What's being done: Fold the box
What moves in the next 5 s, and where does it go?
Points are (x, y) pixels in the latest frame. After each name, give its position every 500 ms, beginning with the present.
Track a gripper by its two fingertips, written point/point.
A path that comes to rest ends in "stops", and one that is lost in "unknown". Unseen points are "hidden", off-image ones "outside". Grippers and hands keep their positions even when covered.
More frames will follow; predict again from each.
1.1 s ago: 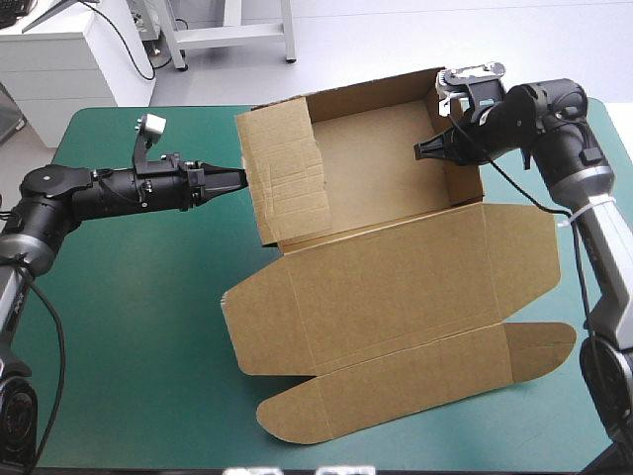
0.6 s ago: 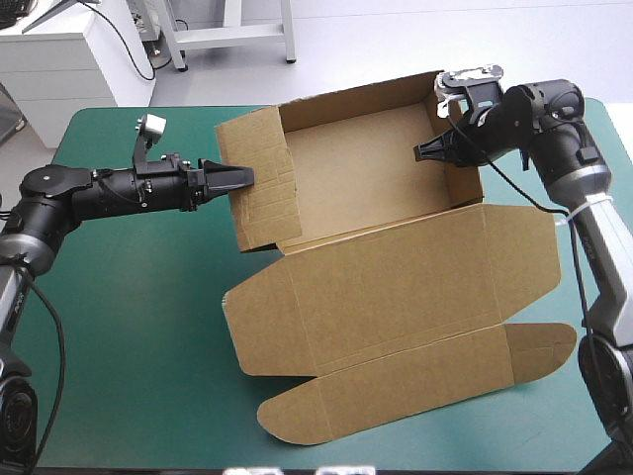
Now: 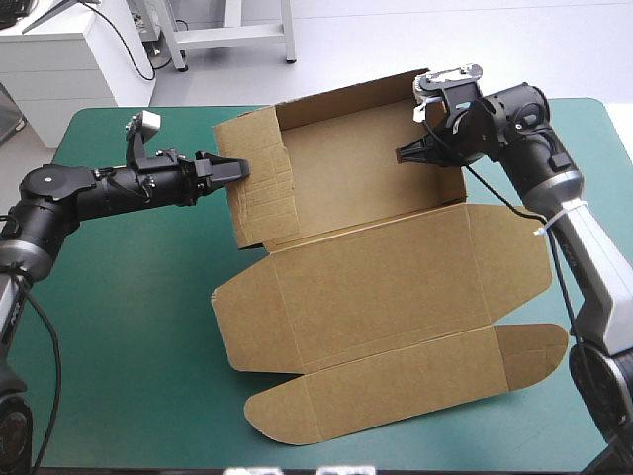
brown cardboard box: (376, 260) (382, 251) (380, 251) (380, 248) (368, 256) (345, 283) (333, 302) (341, 312) (347, 314) stops
left gripper: (248, 164)/(248, 172) (278, 176)/(278, 183) (281, 176)/(281, 183) (266, 179)/(258, 187) (261, 184)/(250, 190) (255, 193)/(244, 197) (254, 208)/(243, 210) (262, 217)/(247, 217) (263, 207)/(248, 206) (224, 199)/(209, 208) (165, 323)/(148, 327)
right gripper: (424, 155)/(433, 155) (430, 145)/(439, 145) (422, 149)/(432, 148) (422, 148)/(432, 147) (418, 157)/(428, 156) (408, 187)/(418, 186) (402, 212)/(412, 212) (401, 225)/(412, 223) (395, 201)/(405, 199) (399, 188)/(410, 187) (403, 220)/(415, 218)

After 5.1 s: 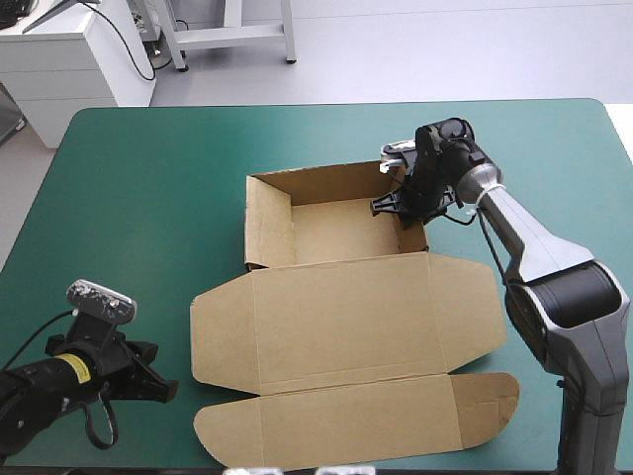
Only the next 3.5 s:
brown cardboard box: (347, 314) (429, 247) (494, 225) (516, 242) stops
left gripper: (155, 347)/(137, 349) (153, 359)/(135, 361) (153, 364)/(135, 366) (155, 357)/(137, 359) (159, 352)/(141, 354) (162, 344)/(147, 344) (151, 353)/(139, 350) (143, 359)/(135, 354)
right gripper: (404, 227)/(415, 225) (491, 162)/(502, 162) (578, 152)/(590, 154) (607, 175)/(623, 177) (600, 152)/(616, 153) (556, 192)/(569, 193) (532, 241)/(544, 240) (516, 273)/(528, 271)

